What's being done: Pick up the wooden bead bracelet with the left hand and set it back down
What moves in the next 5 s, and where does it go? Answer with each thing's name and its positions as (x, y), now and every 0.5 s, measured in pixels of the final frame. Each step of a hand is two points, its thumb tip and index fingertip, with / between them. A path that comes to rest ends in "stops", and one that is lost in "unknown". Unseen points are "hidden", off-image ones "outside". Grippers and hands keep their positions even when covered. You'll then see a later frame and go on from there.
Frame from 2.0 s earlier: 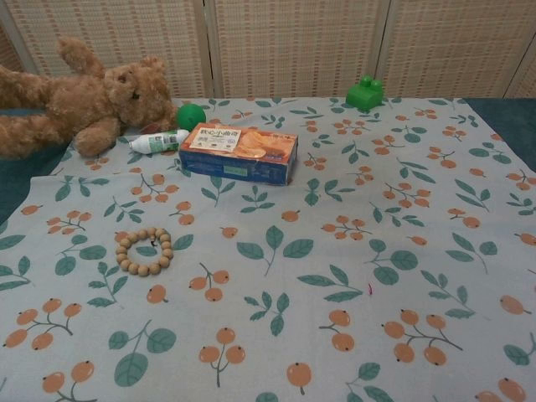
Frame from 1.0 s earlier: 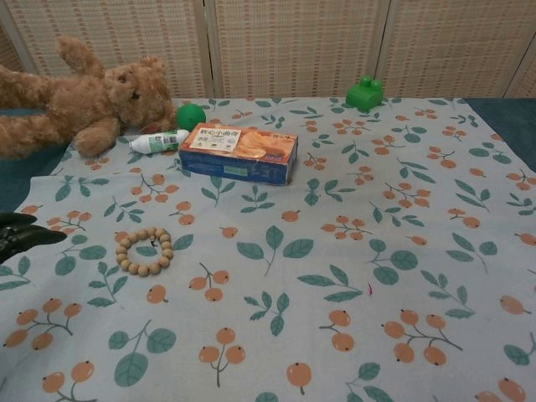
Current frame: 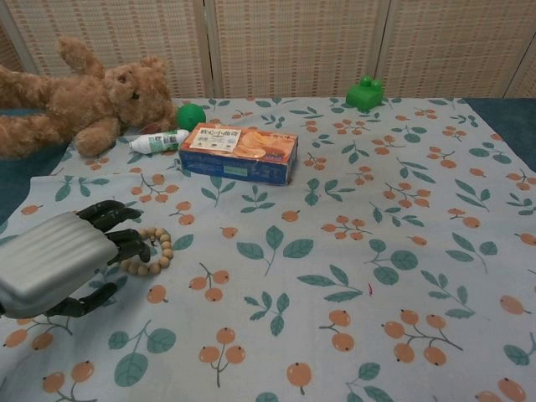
wooden bead bracelet: (144, 251) (143, 251) (131, 250) (119, 246) (109, 205) (68, 193) (59, 123) (41, 74) (28, 79) (48, 113) (52, 121)
left robot hand: (116, 286)/(147, 259) (117, 286)/(142, 263) (110, 273)/(130, 257) (108, 258)/(121, 247) (109, 199)/(112, 197) (79, 177)/(81, 179) (75, 110)/(73, 123) (57, 55)/(56, 73) (31, 49)/(46, 63) (28, 63)/(60, 93) (44, 85)/(60, 102)

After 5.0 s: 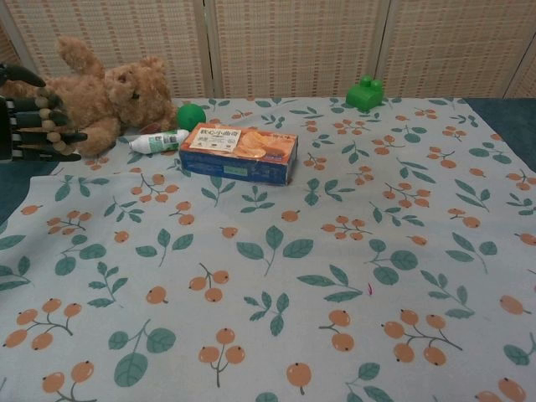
wooden bead bracelet: (52, 121) (56, 123) (68, 121) (82, 126) (77, 131) (79, 136) (80, 137) (82, 143) (79, 140) (92, 141) (109, 180)
left robot hand: (44, 85)/(60, 102) (51, 94)/(64, 103) (59, 102)/(93, 102) (73, 107)/(110, 106) (66, 86)/(88, 111) (73, 103)/(85, 117) (72, 105)/(87, 116) (75, 111)/(92, 123) (73, 121)/(110, 123) (87, 137)/(129, 128) (103, 193)/(146, 174)

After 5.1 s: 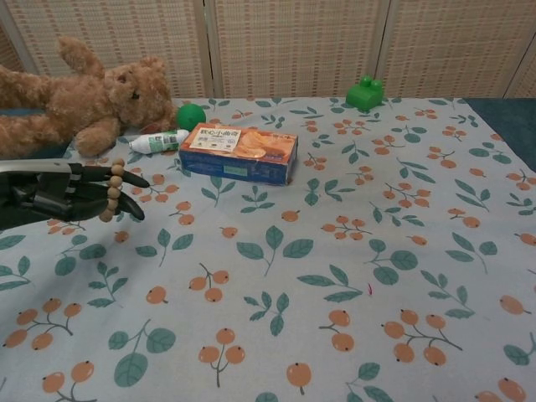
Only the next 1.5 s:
wooden bead bracelet: (112, 190) (135, 224) (131, 224) (111, 236)
left robot hand: (106, 207)/(149, 185) (117, 255)/(158, 219) (115, 237)/(157, 183) outside

